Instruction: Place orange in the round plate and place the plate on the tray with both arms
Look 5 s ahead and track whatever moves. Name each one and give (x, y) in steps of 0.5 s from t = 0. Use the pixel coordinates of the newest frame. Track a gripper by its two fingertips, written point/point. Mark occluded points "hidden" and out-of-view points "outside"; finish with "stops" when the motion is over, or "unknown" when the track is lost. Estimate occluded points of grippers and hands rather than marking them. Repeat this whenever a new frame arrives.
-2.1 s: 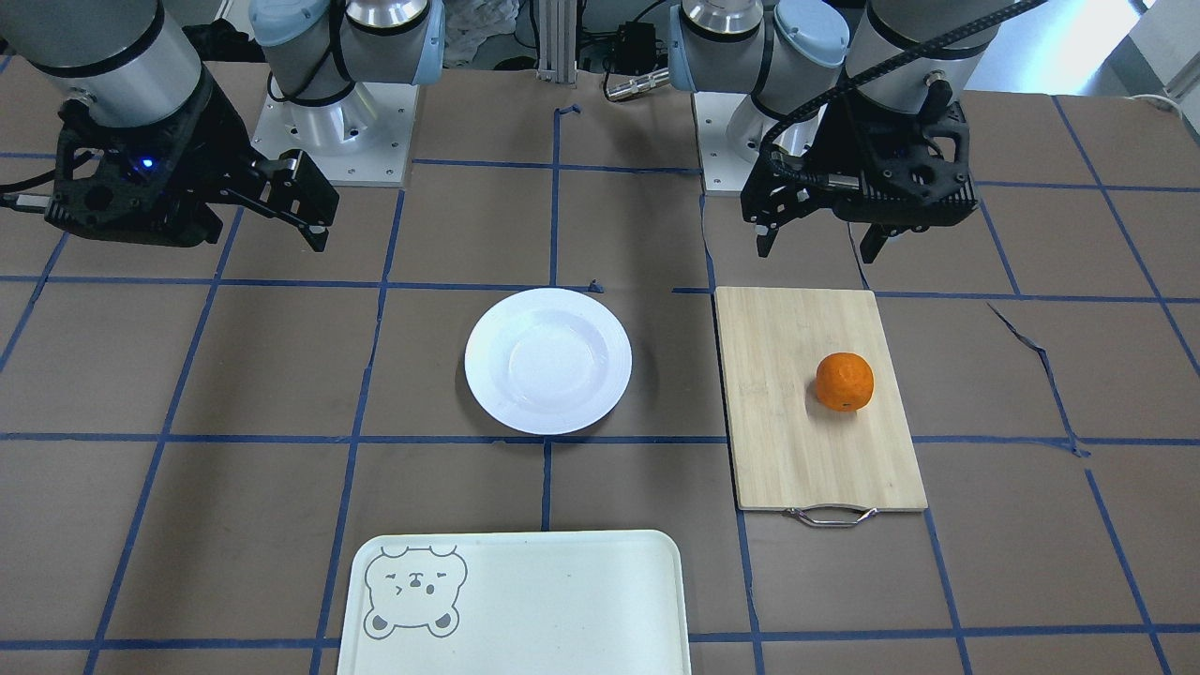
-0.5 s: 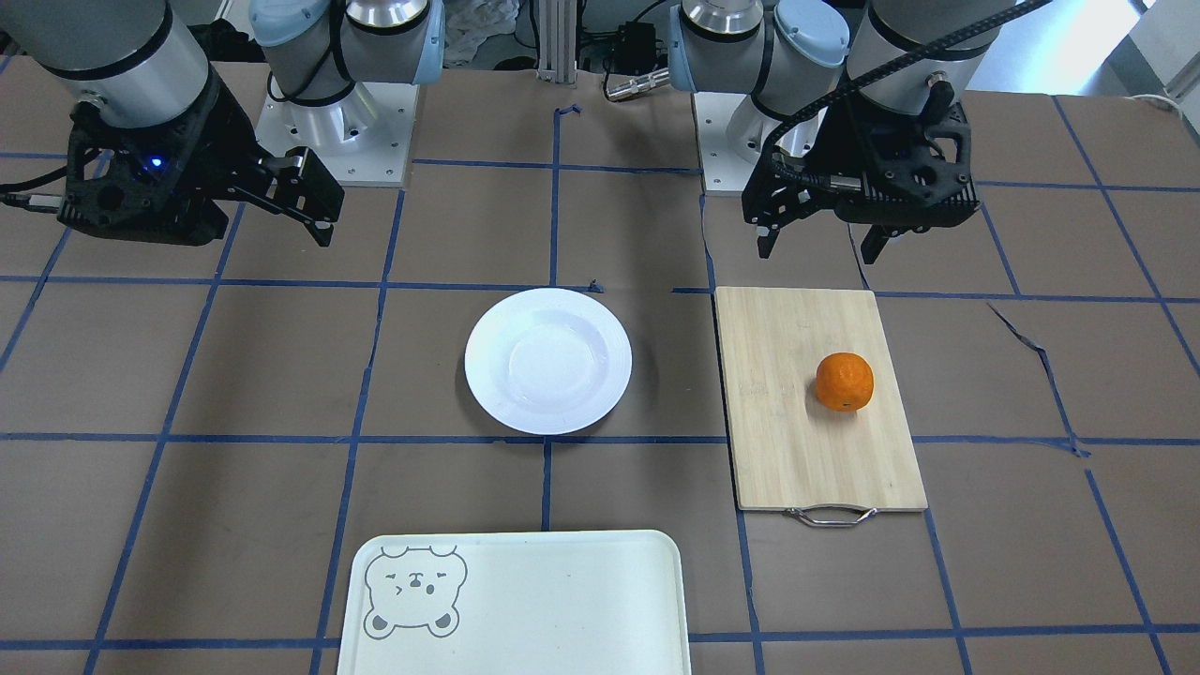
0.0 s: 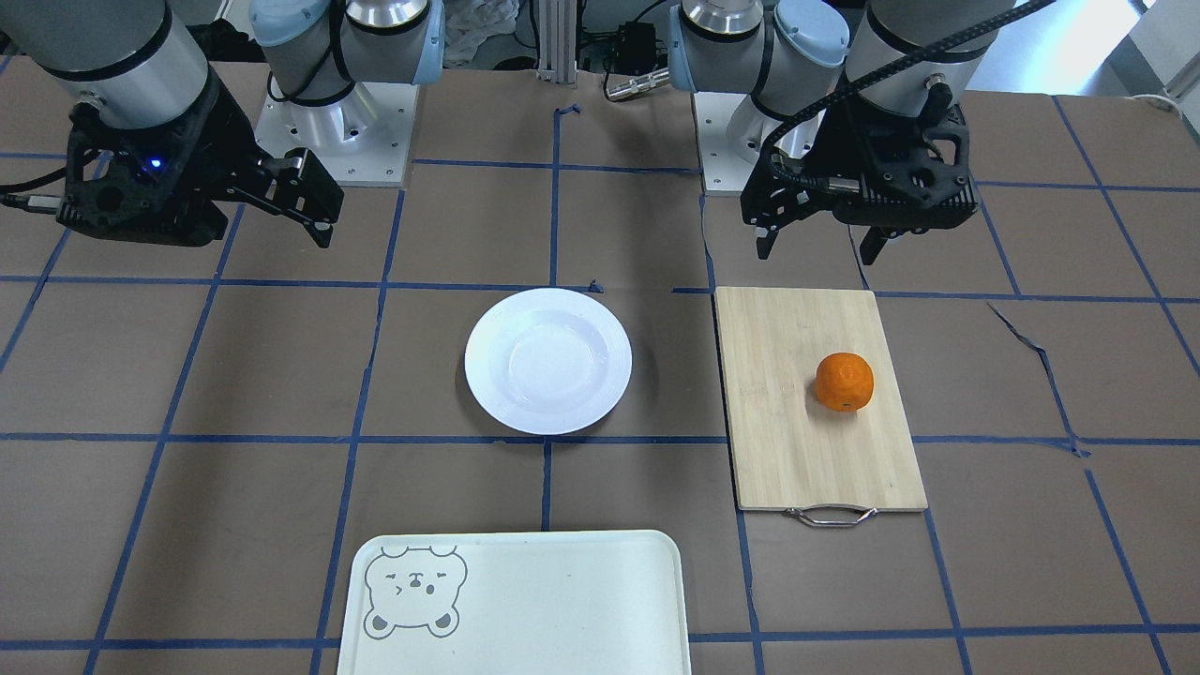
orange: (844, 381) (844, 381) (844, 381) (844, 382) (844, 383) (842, 385) (822, 390) (682, 365) (565, 341) (547, 343) (529, 344)
robot's left gripper: (862, 253)/(767, 250) (862, 256)/(767, 254) (865, 286)/(779, 286) (878, 333)/(805, 337) (886, 354)/(816, 354) (889, 369)/(830, 368) (852, 373)/(811, 372) (725, 356)/(685, 356) (593, 323)/(553, 322) (578, 325)/(528, 322) (655, 357)/(580, 357)

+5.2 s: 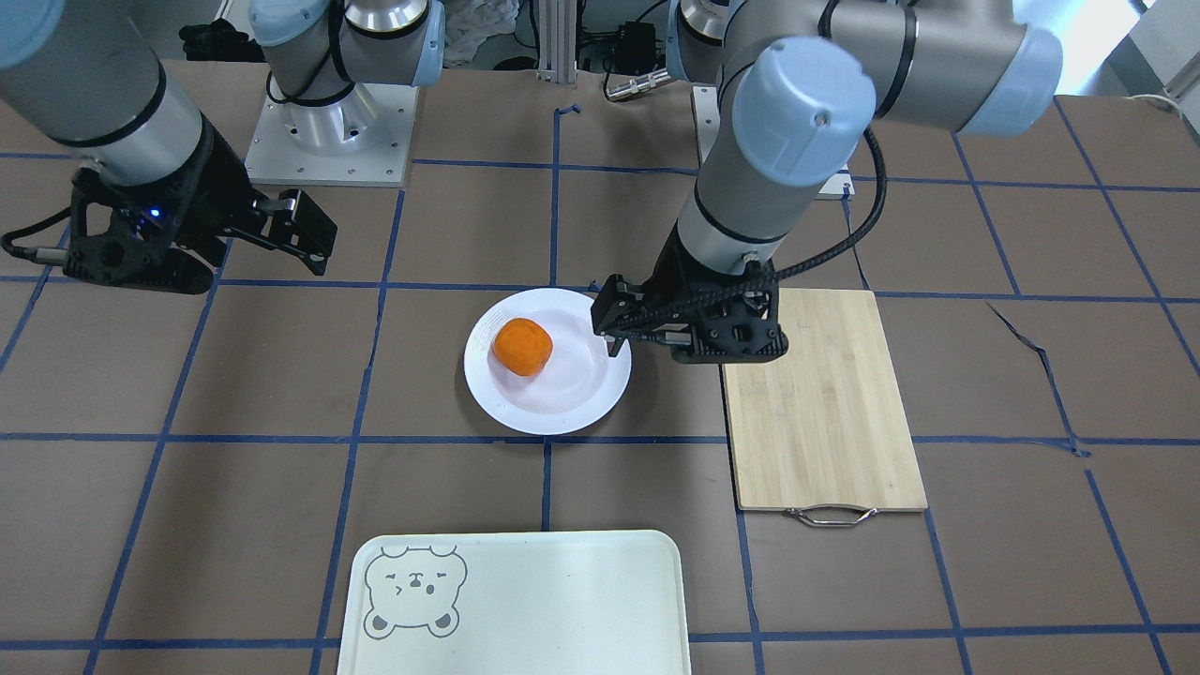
orange: (521, 345) (521, 345) (521, 345) (521, 345) (521, 345) (521, 345) (535, 360) (552, 379) (569, 398) (591, 398) (580, 472)
round white plate: (547, 360) (547, 360) (547, 360) (547, 360) (547, 360) (547, 360) (549, 364) (550, 370) (551, 376) (555, 386) (537, 463)
robot's left gripper: (694, 345)/(613, 346) (728, 280)/(639, 276) (804, 253)/(712, 250) (825, 249)/(734, 246) (824, 247)/(733, 245) (840, 249)/(748, 250) stops
robot's right gripper: (321, 269)/(229, 261) (355, 375)/(273, 373) (429, 416)/(362, 423) (483, 417)/(427, 433) (512, 409)/(470, 424) (526, 395)/(484, 411) (529, 392)/(500, 403) (523, 391)/(505, 398) (515, 411)/(505, 416) (511, 422)/(505, 426) (467, 474)/(461, 477)

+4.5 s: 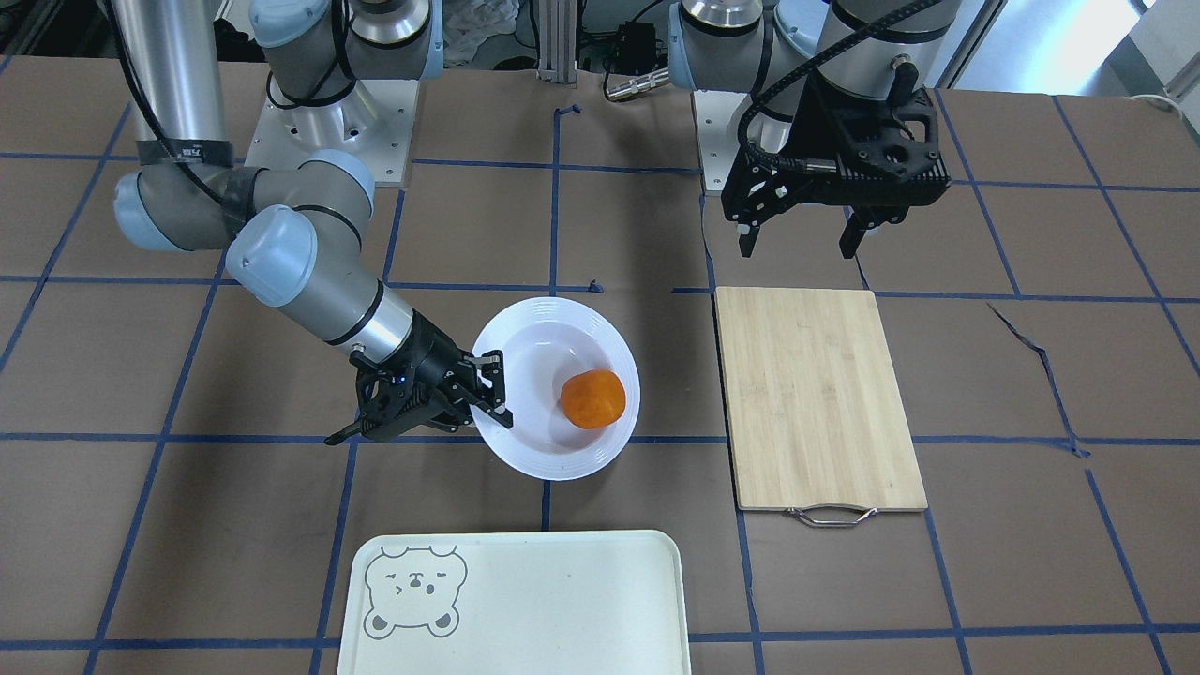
orange: (593, 398) (579, 475) (565, 553) (562, 593) (561, 624) (560, 644) stops
round white plate: (555, 386) (536, 467) (517, 547) (515, 583) (517, 609) (517, 626) stops
robot's right gripper: (510, 424)/(504, 427) (465, 478)/(459, 482) (454, 590)/(448, 594) (456, 662)/(450, 667) outside outside outside outside (374, 613)/(293, 629) (330, 457)/(241, 464) (310, 346)/(218, 341)

